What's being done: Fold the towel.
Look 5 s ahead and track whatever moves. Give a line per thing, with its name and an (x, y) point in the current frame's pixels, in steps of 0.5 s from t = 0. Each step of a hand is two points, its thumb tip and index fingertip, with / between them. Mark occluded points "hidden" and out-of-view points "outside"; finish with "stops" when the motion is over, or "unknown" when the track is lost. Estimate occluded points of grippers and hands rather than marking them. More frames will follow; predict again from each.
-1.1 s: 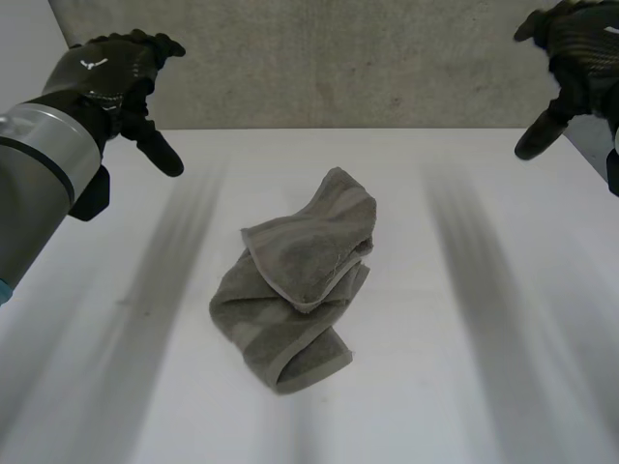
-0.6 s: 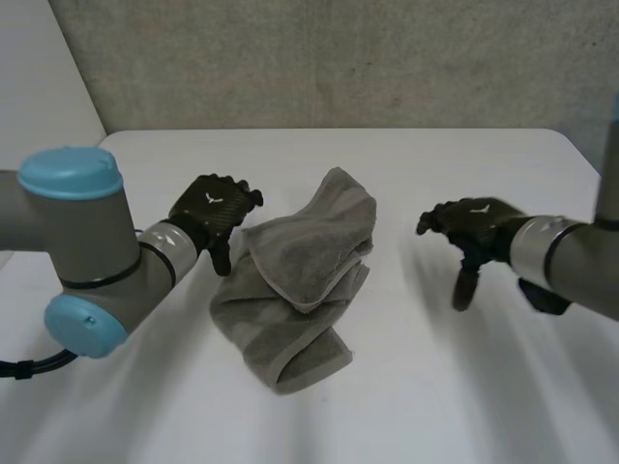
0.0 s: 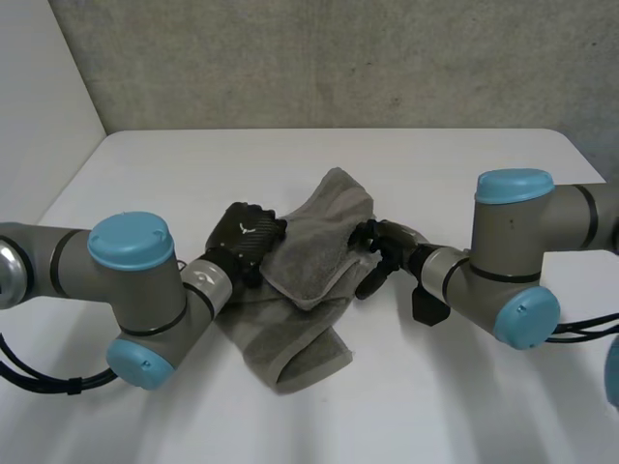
gray towel: (297, 281) (308, 251) (332, 176) (320, 264) (311, 267) (311, 266) (309, 262) (315, 252) (333, 255) (348, 238) (357, 262)
left robot hand: (254, 281)/(282, 232) (249, 249)/(268, 210) (223, 188)/(223, 166) (200, 309)/(213, 287) (179, 309)/(190, 284) (177, 310)/(188, 285) (180, 313)/(191, 290) (180, 310)/(189, 291) (183, 304)/(195, 280) (152, 237)/(163, 214) (184, 210)/(196, 191)
right robot hand: (361, 294)/(352, 242) (347, 264)/(341, 232) (343, 225)/(331, 209) (371, 287)/(321, 217) (372, 273)/(316, 232) (348, 287)/(315, 268) (368, 250)/(351, 234) (455, 226)/(434, 204) (489, 277)/(474, 256) (528, 199)/(512, 178) (494, 216)/(476, 201)

